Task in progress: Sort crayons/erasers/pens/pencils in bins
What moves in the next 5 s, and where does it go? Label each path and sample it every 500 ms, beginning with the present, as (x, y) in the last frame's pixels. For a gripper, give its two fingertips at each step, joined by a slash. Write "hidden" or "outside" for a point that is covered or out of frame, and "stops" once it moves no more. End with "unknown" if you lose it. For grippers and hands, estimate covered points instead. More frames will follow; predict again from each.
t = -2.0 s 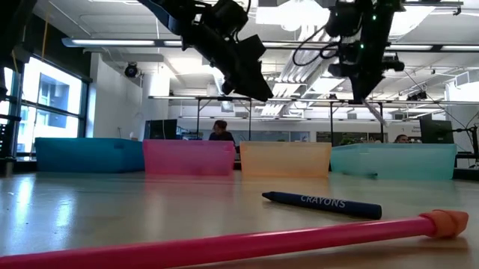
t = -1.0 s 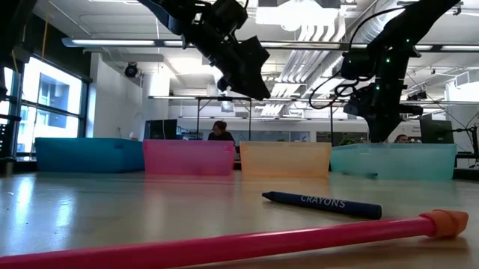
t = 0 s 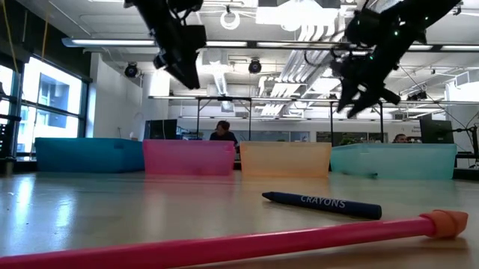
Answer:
pink pencil with orange eraser cap: (234, 246) (234, 246) (234, 246) (234, 246) (234, 246) (234, 246) (234, 246) (234, 246) (234, 246) (235, 251) (243, 201)
robot's left gripper: (194, 87)/(199, 86) (185, 101)/(187, 100) (173, 105)/(175, 102) (173, 105)/(174, 102) (173, 105)/(176, 102) (173, 104)/(176, 101) (172, 103)/(175, 100) (172, 101)/(175, 97) (171, 100)/(175, 97) (171, 100)/(175, 97) (160, 104)/(162, 102)
robot's right gripper: (340, 115)/(349, 120) (299, 68)/(306, 77) (287, 40)/(293, 50) (280, 43)/(287, 52) (278, 28)/(279, 38) (316, 22)/(305, 36) (370, 35)/(339, 53) (453, 102)/(392, 110) (475, 186)/(402, 176) outside/(429, 226) outside

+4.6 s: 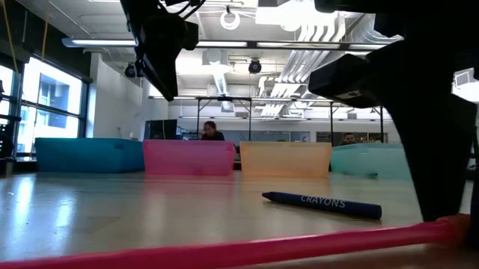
pink pencil with orange eraser cap: (236, 253) (245, 189) (254, 125) (258, 84) (284, 85) (287, 74) hidden hidden hidden hidden hidden
robot's left gripper: (171, 100)/(174, 97) (159, 105)/(162, 102) (158, 105)/(161, 102) (158, 105)/(160, 102) (161, 105)/(162, 102) (195, 93)/(198, 89) (201, 90)/(202, 87) stops
robot's right gripper: outside/(444, 231) outside (424, 139)/(423, 139) (355, 89)/(354, 89) (355, 95)/(355, 95) (315, 87)/(316, 87) (293, 104)/(294, 104) (291, 140)/(291, 140) (298, 153)/(299, 153) (294, 152)/(302, 153) (291, 126)/(299, 129)

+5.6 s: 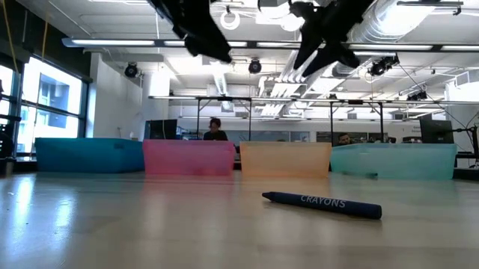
dark blue crayon: (323, 204) (323, 204) (323, 204) (323, 204) (323, 204) (323, 204) (323, 204) (323, 204) (323, 203) (306, 194) (241, 149)
robot's left gripper: (229, 63)/(228, 53) (247, 23)/(246, 9) (265, 40)/(263, 24) (281, 78)/(278, 67) (283, 121)/(278, 117) (282, 161)/(274, 165) (297, 178)/(283, 188) (293, 208)/(280, 216) (286, 214)/(285, 215) (275, 207)/(274, 208) (226, 147)/(225, 147)
robot's right gripper: (295, 72)/(302, 78) (307, 67)/(314, 73) (322, 76)/(329, 81) (322, 77)/(330, 81) stops

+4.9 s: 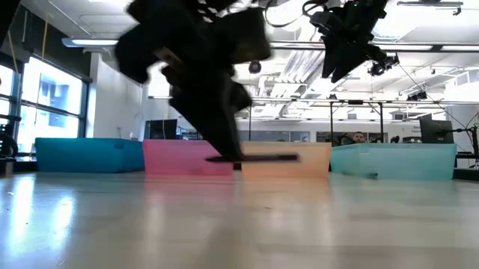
dark blue crayon: (252, 158) (195, 112) (174, 100) (147, 111) (135, 127) (128, 137) hidden hidden hidden hidden hidden
robot's left gripper: (238, 160)/(237, 160) (186, 118)/(186, 118) (169, 103)/(169, 103) (145, 111)/(146, 111) (126, 123)/(127, 123) (124, 142)/(125, 142) (125, 148)/(127, 148) (136, 132)/(144, 130) (165, 75)/(168, 68) (149, 74)/(148, 64) (129, 59)/(127, 55)
robot's right gripper: (324, 79)/(332, 82) (324, 78)/(331, 82) (322, 77)/(329, 81) (321, 77)/(329, 81) (321, 78)/(329, 81) (321, 78)/(329, 81) (321, 77)/(329, 81) (321, 77)/(329, 81) (309, 70)/(317, 73) (287, 45)/(293, 49) (306, 23)/(311, 26)

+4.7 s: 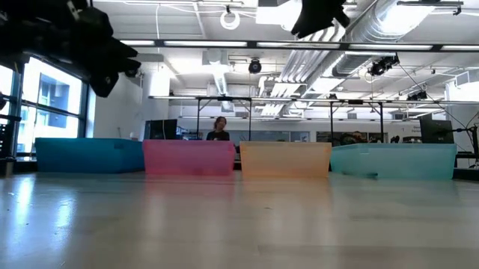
robot's left gripper: (141, 66)/(139, 57) (124, 56)/(124, 56) (122, 50)/(122, 50) (122, 51)/(122, 51) (122, 55)/(122, 54) (129, 55)/(129, 55) (130, 51)/(130, 51) (132, 56)/(132, 56) (132, 68)/(132, 68) stops
robot's right gripper: (291, 36)/(297, 39) (323, 10)/(328, 14) (358, 4)/(363, 9) (363, 30)/(366, 38) (367, 68)/(370, 76) (367, 84)/(370, 92) (370, 93)/(372, 99) (371, 95)/(373, 102) (372, 99)/(374, 106) (374, 104)/(376, 111) (374, 104)/(376, 111)

